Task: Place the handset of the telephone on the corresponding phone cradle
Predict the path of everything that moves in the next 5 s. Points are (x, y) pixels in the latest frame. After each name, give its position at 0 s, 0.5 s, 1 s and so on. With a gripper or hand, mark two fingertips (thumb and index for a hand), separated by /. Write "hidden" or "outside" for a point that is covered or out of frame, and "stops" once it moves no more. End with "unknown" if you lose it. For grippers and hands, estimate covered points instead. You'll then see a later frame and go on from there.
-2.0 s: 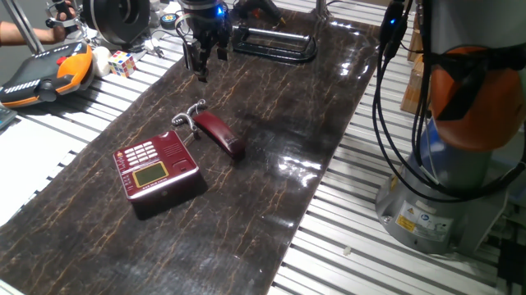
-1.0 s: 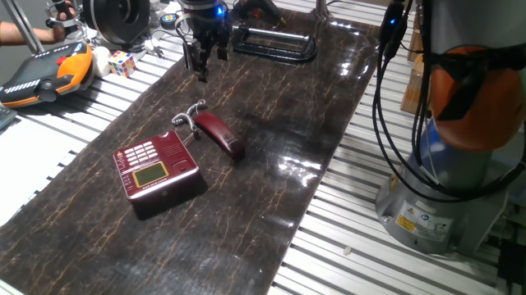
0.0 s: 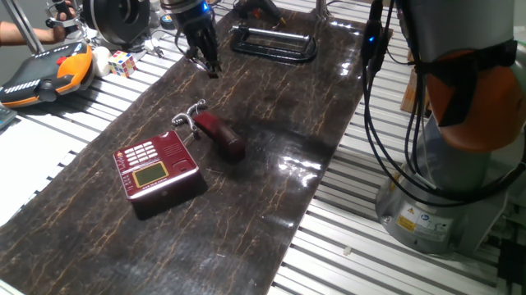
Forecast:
human hand: (63, 16)/(72, 10) (63, 16)/(72, 10) (63, 16)/(72, 10) (63, 16)/(72, 10) (63, 16)/(72, 9) (55, 9)/(68, 4) outside outside outside outside outside
gripper: (215, 77)/(218, 69) (216, 73)/(216, 73) (216, 73)/(216, 73) (216, 73)/(216, 73) (216, 73)/(216, 73) (216, 73)/(216, 73) (216, 73)/(216, 73) (214, 77)/(215, 76) (201, 92)/(211, 83) (190, 105)/(212, 89) (192, 118)/(214, 103)

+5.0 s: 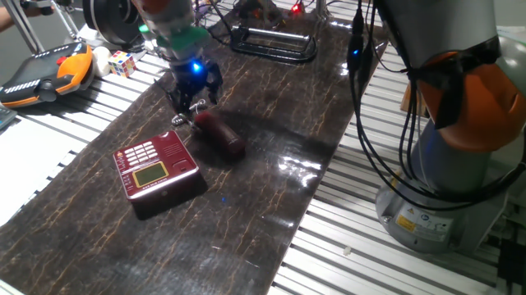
dark red telephone handset: (219, 134) (219, 134) (219, 134) (220, 134) (221, 133) (219, 130) (217, 127) (207, 126) (189, 131) (182, 133) (182, 134)
gripper: (192, 118)/(214, 103) (197, 126)/(220, 111) (202, 131)/(224, 117) (203, 133)/(224, 120) (205, 134)/(224, 122) (208, 134)/(222, 124) (203, 128)/(218, 118) (187, 122)/(203, 112) (171, 125)/(189, 116) (166, 131)/(184, 122) (166, 131)/(184, 122)

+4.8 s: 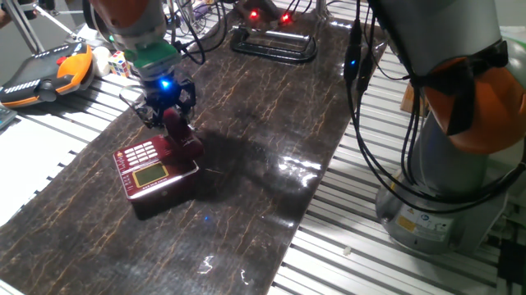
dark red telephone handset: (182, 134) (182, 134) (183, 134) (179, 139) (175, 144) (173, 148) stops
gripper: (166, 131)/(184, 122) (166, 132)/(185, 121) (167, 132)/(184, 121) (161, 136)/(178, 125) (158, 145)/(176, 134) (159, 147)/(177, 137) (160, 148)/(179, 137) (160, 148)/(181, 137) (158, 147)/(180, 135) (159, 139)/(181, 126) (166, 134)/(184, 123)

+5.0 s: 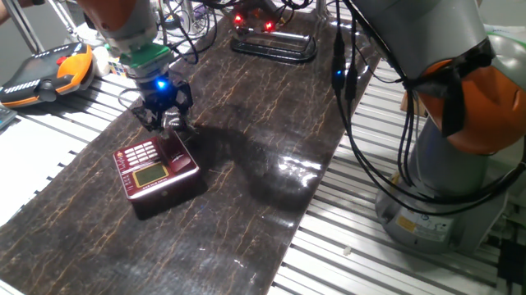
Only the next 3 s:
gripper: (166, 134)/(184, 123) (176, 124)/(189, 114) (182, 129)/(191, 122) (182, 134)/(190, 128) (188, 118)/(191, 115) (201, 98)/(201, 98) (210, 94)/(210, 94)

